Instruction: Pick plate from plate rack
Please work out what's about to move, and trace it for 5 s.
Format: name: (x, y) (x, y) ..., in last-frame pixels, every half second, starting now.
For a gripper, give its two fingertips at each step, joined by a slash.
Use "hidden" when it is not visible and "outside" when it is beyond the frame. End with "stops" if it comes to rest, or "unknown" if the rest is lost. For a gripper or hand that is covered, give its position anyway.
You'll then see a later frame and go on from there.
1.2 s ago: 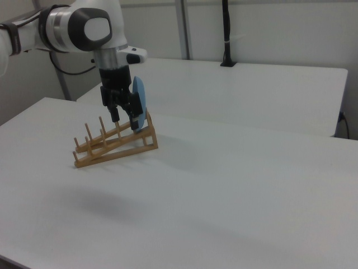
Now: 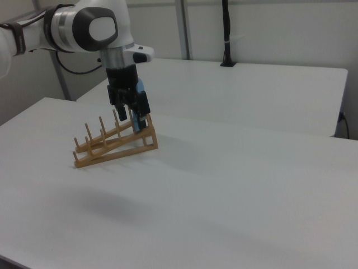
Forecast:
blue plate: (139, 104) (139, 104) (139, 103) (139, 100) (138, 97) (135, 94) (131, 90) (128, 102) (129, 154) (136, 189) (137, 194)
gripper: (143, 128)/(126, 121) (147, 96)/(128, 93) (149, 83)/(134, 87) (147, 85)/(136, 89) (144, 84)/(143, 85) (144, 76)/(142, 77) (141, 61)/(139, 61) (144, 101)/(142, 101) (156, 154)/(153, 153) (165, 189)/(163, 188) (170, 200)/(165, 199)

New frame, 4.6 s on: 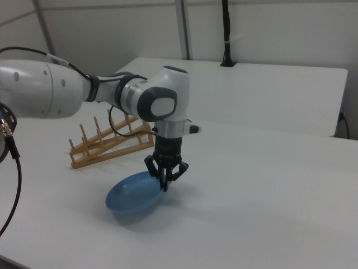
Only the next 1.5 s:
gripper: (166, 191)/(164, 190) (171, 200)/(164, 199) (179, 180)/(155, 175) (149, 136)/(125, 131)

